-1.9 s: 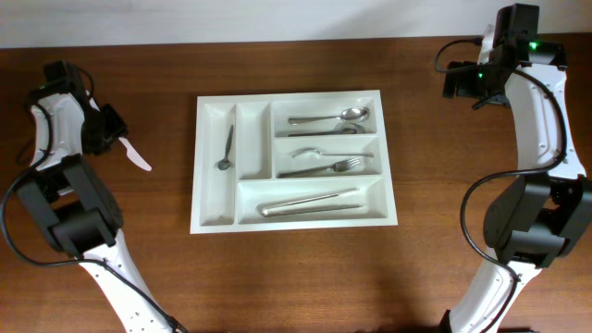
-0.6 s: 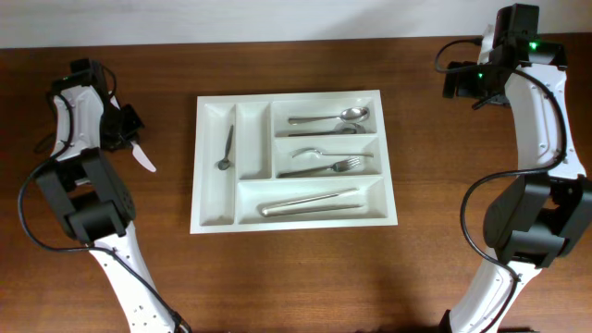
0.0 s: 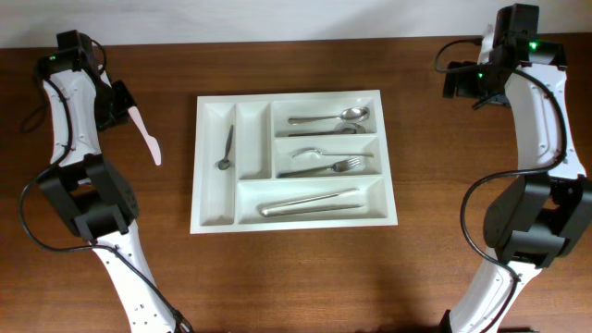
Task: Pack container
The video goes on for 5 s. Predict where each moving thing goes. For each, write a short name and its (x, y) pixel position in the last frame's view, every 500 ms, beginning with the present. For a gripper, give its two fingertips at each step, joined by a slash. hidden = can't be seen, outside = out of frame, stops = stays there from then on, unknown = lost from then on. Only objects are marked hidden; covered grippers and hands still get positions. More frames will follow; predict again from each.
small metal teaspoon: hidden hidden hidden (99, 190) hidden hidden (99, 190) (99, 190) (99, 190) (101, 184) (117, 173)
robot's left gripper: (126, 121)/(127, 120) (113, 133)/(143, 116) (114, 133)/(145, 117) (165, 104)/(201, 95) (125, 109)/(156, 88) (103, 195)/(120, 169) (90, 185)/(114, 163) (71, 198)/(94, 174) (85, 185)/(91, 179) (89, 182)/(95, 175) (85, 154)/(92, 147)

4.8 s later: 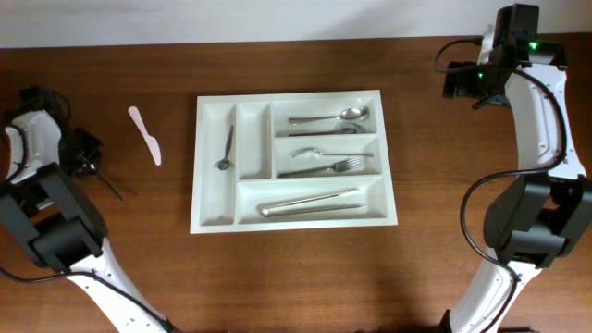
small metal teaspoon: (102, 180) (140, 163) (178, 145) (210, 135) (213, 153) (215, 164) stops
robot's left gripper: (90, 173)/(96, 166) (113, 138)/(120, 132) (180, 103)/(189, 100) (213, 120)/(222, 120) (198, 128)/(233, 124) (153, 97)/(188, 83) (128, 140)/(158, 121) (141, 147)/(170, 129) (153, 138)/(160, 133) (155, 137)/(156, 136) (145, 127)/(146, 127)

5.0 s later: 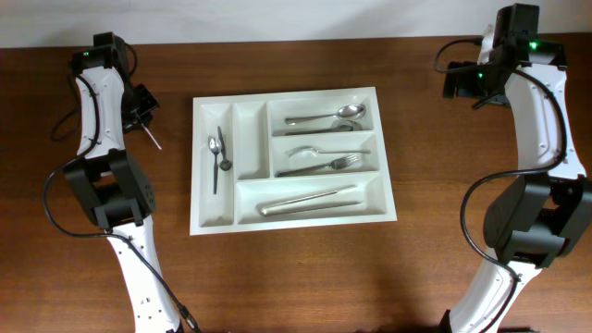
pale pink plastic knife: (144, 128) (145, 132) (146, 135) (146, 135) (146, 135) (148, 134) (151, 129) (152, 127) (152, 131) (154, 137) (150, 141)
robot's left gripper: (145, 127)/(146, 127) (147, 133)/(148, 133) (147, 136)/(148, 135) (146, 136)/(148, 135) (146, 135)/(148, 133) (146, 136)/(152, 132) (145, 131)/(160, 122) (145, 123)/(155, 113) (150, 138)/(157, 132) (157, 143)/(157, 143) (153, 142)/(155, 140)

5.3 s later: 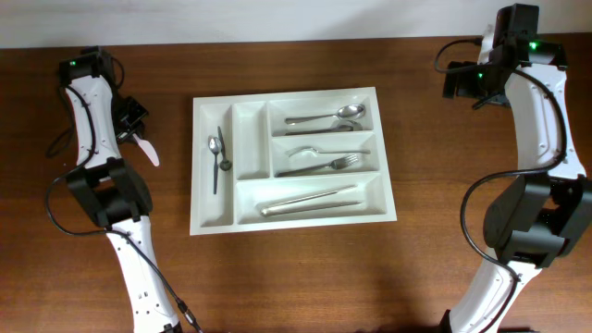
pale pink plastic knife: (142, 142) (134, 140) (135, 142) (135, 142) (134, 139) (133, 130) (149, 119) (172, 108) hidden hidden hidden
robot's left gripper: (139, 142)/(141, 140) (130, 130)/(130, 130) (123, 129)/(130, 124) (125, 142)/(137, 132) (131, 138)/(132, 137) (131, 124)/(132, 123) (142, 114)/(144, 114) (195, 96)/(197, 95) (255, 101)/(257, 101) (248, 101)/(250, 101) (238, 120)/(239, 120)

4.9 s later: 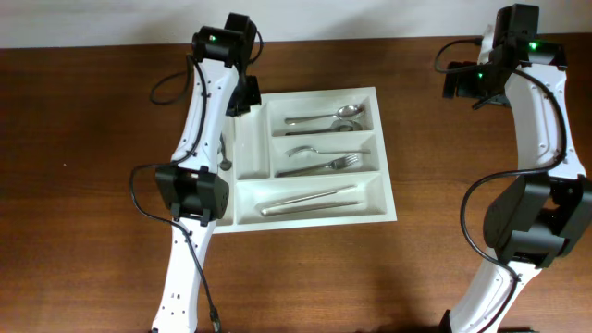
robot's left gripper: (239, 115)/(241, 115) (239, 122)/(240, 122) (249, 129)/(251, 129) (262, 147)/(263, 147) (241, 137)/(259, 134) (234, 111)/(254, 107) (137, 87)/(182, 73) (102, 98)/(148, 79) (102, 104)/(149, 85) (25, 55)/(79, 13) (88, 187)/(137, 160)

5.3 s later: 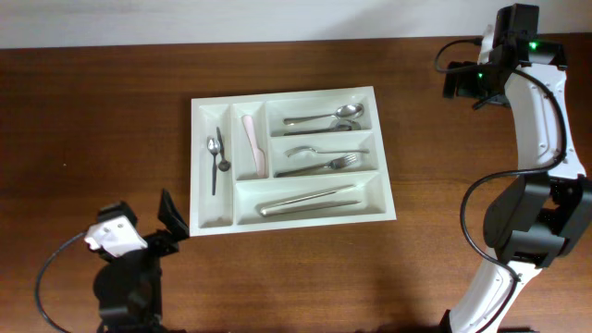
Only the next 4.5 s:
robot's left gripper: (115, 209)/(165, 193) (135, 215)/(186, 208) (138, 218)/(188, 212) stops
robot's right gripper: (447, 89)/(492, 96) (447, 89)/(492, 96) (447, 89)/(492, 96) (448, 89)/(492, 96) (447, 89)/(492, 96) (446, 86)/(491, 92) (412, 76)/(474, 68) (409, 189)/(459, 179) (403, 214)/(450, 205) (402, 217)/(448, 208)

